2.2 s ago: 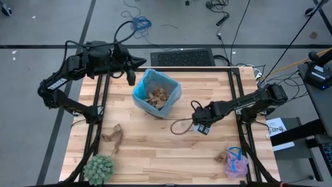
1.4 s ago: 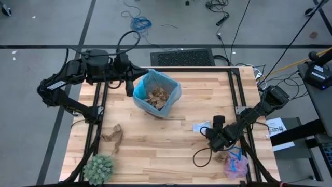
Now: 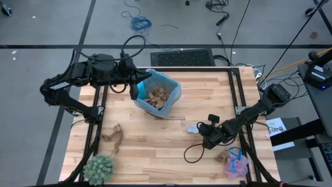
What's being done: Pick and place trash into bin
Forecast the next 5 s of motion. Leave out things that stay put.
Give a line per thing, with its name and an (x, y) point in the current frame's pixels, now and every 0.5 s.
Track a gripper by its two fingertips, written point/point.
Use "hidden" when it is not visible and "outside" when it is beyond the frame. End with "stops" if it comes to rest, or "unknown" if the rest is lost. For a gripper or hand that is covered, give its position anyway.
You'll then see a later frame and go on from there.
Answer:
white paper slip: (196, 129) (193, 131) (190, 132) (190, 132) (190, 132) (188, 131) (189, 123) hidden (160, 88) (155, 94) (154, 94)
robot's left gripper: (152, 74)/(152, 74) (153, 73)/(153, 73) (152, 72)/(152, 72) (152, 73)/(152, 73) (152, 73)/(152, 73) (152, 73)/(152, 73) (153, 72)/(153, 72) (150, 60)/(150, 60) (147, 54)/(147, 54) stops
robot's right gripper: (201, 131)/(201, 131) (195, 120)/(195, 120) (194, 137)/(194, 132) (189, 146)/(189, 140) (192, 142)/(192, 137) (192, 138)/(192, 138) (193, 132)/(193, 132) (194, 98)/(194, 98) (172, 87)/(172, 87) (159, 93)/(159, 93) (167, 100)/(169, 94)

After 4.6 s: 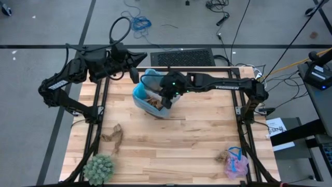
crumpled brown paper wad: (222, 157) (222, 157) (222, 157) (222, 157) hidden hidden (169, 128) (169, 128) (169, 128) (159, 126) (153, 127)
robot's left gripper: (147, 54)/(147, 54) (146, 54)/(146, 54) (146, 52)/(146, 52) (152, 55)/(152, 55) (152, 54)/(152, 54) (152, 54)/(152, 54) (153, 53)/(153, 53) (153, 53)/(153, 53) (153, 54)/(153, 54) stops
robot's right gripper: (159, 94)/(159, 93) (175, 107)/(177, 101) (209, 133)/(210, 129) (218, 154)/(221, 151) (223, 163)/(228, 156) (217, 154)/(219, 152) (198, 135)/(199, 135) (174, 117)/(176, 115) (169, 127)/(173, 125) (171, 127)/(172, 126) (160, 125)/(162, 120)

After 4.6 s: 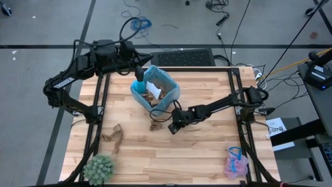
crumpled brown paper wad: (156, 126) (153, 128) (149, 129) (147, 130) (148, 131) (149, 131) (152, 130) (156, 124) (158, 102) (159, 82) (159, 84)
robot's left gripper: (153, 56)/(153, 56) (153, 56)/(153, 56) (153, 56)/(153, 56) (153, 56)/(153, 56) (149, 59)/(149, 59) (148, 59)/(148, 59) (148, 59)/(148, 59) (149, 60)/(149, 60) (151, 51)/(151, 51) (150, 42)/(150, 42) (150, 43)/(150, 43)
robot's right gripper: (171, 127)/(172, 126) (159, 127)/(161, 120) (153, 133)/(154, 128) (157, 129)/(157, 129) (151, 129)/(150, 125) (146, 135)/(145, 127) (149, 134)/(150, 129) (156, 129)/(156, 128) (159, 107)/(159, 107) (158, 83)/(158, 83) (151, 83)/(153, 76)

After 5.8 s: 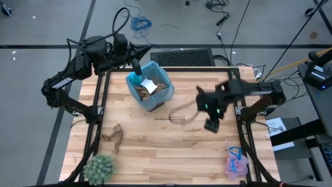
bin with blue liner: (150, 86) (150, 86) (150, 86) (150, 86) (150, 86) (150, 86) (150, 86) (150, 86) (154, 90) (162, 96) (164, 99)
crumpled brown paper wad: (160, 88) (160, 88) (160, 88) (160, 88) (160, 88) (160, 88) (160, 88) (160, 88) hidden (176, 98) (176, 98)
pink bag with blue ties: (236, 164) (236, 164) (236, 164) (237, 165) (212, 128) (188, 91) (163, 64) (148, 78) (150, 87) (156, 94) (159, 98)
robot's left gripper: (151, 46)/(151, 46) (151, 48)/(151, 48) (152, 49)/(152, 49) (152, 50)/(152, 50) (153, 50)/(153, 50) (152, 45)/(152, 45) (147, 36)/(147, 36) (138, 30)/(138, 30) stops
robot's right gripper: (208, 129)/(210, 124) (234, 159)/(237, 150) (238, 173)/(242, 163) (234, 169)/(237, 161) (216, 145)/(216, 145) (190, 103)/(190, 103) (159, 62)/(159, 62) (147, 83)/(147, 82) (154, 92)/(155, 87) (163, 100)/(164, 95) (163, 103)/(165, 94)

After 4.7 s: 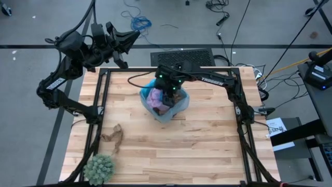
pink bag with blue ties: (158, 98) (159, 99) (160, 98) (161, 99) (161, 100) (160, 100) (159, 101) (161, 101) (164, 102) stops
robot's right gripper: (163, 101)/(164, 95) (165, 104)/(166, 94) (161, 92)/(162, 85) (161, 93)/(161, 93) (166, 98)/(166, 98) (165, 93)/(165, 93) (154, 105)/(154, 105) (161, 102)/(161, 102) (164, 107)/(164, 107) (164, 104)/(164, 104) (168, 94)/(168, 94)

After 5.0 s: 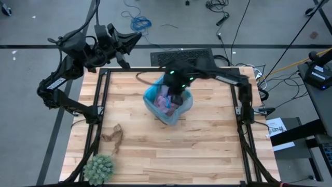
long twisted brown paper: (117, 138) (117, 138) (117, 138) (117, 138) (117, 138) (117, 138) (117, 138) (116, 139) hidden hidden (148, 101)
robot's left gripper: (141, 33)/(141, 33) (145, 47)/(145, 47) (134, 92)/(134, 92) (132, 106)/(132, 106) (131, 114)/(131, 114) (127, 129)/(128, 129) (119, 132)/(124, 133) (115, 135)/(119, 136) (129, 137)/(130, 137) (151, 131)/(151, 131) (164, 100)/(164, 100)
robot's right gripper: (168, 94)/(168, 94) (178, 92)/(178, 92) (198, 74)/(198, 74) (207, 71)/(207, 71) (220, 74)/(220, 74) (230, 74)/(230, 74) (229, 77)/(229, 77) stops

